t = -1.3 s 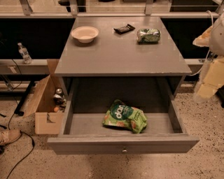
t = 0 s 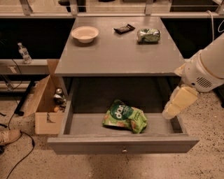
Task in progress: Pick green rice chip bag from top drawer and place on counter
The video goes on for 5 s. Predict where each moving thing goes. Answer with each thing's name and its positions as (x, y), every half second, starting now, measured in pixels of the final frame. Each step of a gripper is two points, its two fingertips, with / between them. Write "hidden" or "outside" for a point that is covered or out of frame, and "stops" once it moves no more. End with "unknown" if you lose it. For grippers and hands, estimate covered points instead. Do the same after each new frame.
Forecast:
green rice chip bag: (125, 117) (125, 117) (125, 117) (125, 117) (125, 117) (124, 117) (124, 117) (151, 103) (183, 91) (193, 84) (189, 80)
robot gripper with yellow fingers: (166, 117)/(166, 107) (155, 121)/(154, 112) (143, 126)/(143, 117) (132, 123)/(132, 116) (127, 122)/(128, 116) (126, 122)/(127, 117) (125, 122)/(126, 119) (153, 107)/(154, 104) (185, 94)/(186, 92) (195, 87)/(196, 85) (191, 83)/(193, 81)

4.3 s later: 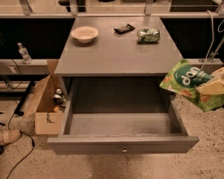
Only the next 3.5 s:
green rice chip bag: (194, 86) (190, 81) (181, 66) (170, 50) (161, 45) (160, 48) (160, 50) (161, 52)
robot gripper with yellow fingers: (196, 89)/(198, 87) (192, 84)/(194, 82) (183, 69)/(185, 67) (173, 54)/(174, 51) (164, 49)/(165, 47) (161, 50)/(162, 48) (158, 52)/(160, 47) (155, 54)/(157, 47)

